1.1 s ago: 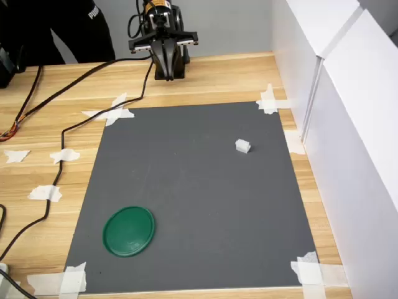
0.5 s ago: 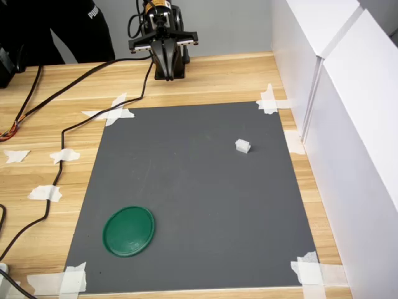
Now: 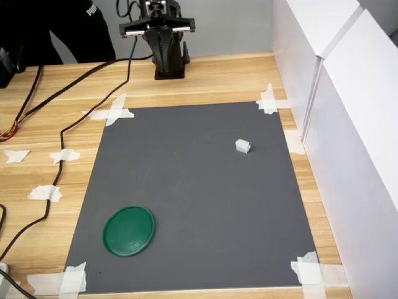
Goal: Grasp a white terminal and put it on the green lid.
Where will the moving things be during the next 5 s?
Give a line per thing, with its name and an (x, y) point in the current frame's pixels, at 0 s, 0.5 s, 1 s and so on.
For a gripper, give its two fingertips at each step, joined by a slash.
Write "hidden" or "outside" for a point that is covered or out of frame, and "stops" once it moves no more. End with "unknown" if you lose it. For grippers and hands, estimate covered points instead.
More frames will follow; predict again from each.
white terminal: (243, 146) (243, 146) (243, 146) (243, 146) (243, 146) (243, 146) (243, 146) (243, 146) (243, 146) (240, 144) (215, 133)
gripper: (165, 71)/(165, 71) (162, 52)/(162, 52) (215, 48)/(215, 48) (225, 73)/(219, 81) (245, 82)/(229, 102) (257, 99)/(244, 119) (249, 122)/(237, 143) (247, 133)/(236, 154) (249, 138)/(238, 157) (244, 144)/(242, 147) (219, 132)/(216, 136)

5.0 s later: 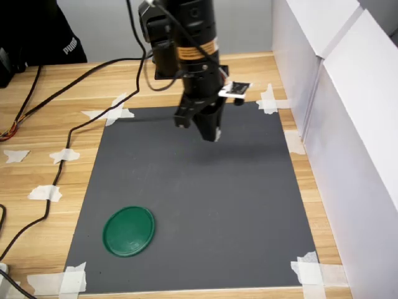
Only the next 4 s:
white terminal: (213, 133) (131, 168) (119, 203) (122, 217) (125, 219) stops
gripper: (213, 133)/(210, 137) (130, 167)/(125, 170) (121, 206)/(115, 210) (131, 215)/(124, 220) (140, 207)/(110, 225) (112, 148)/(98, 150) (157, 96)/(157, 96) (150, 76)/(150, 76) (161, 77)/(161, 77)

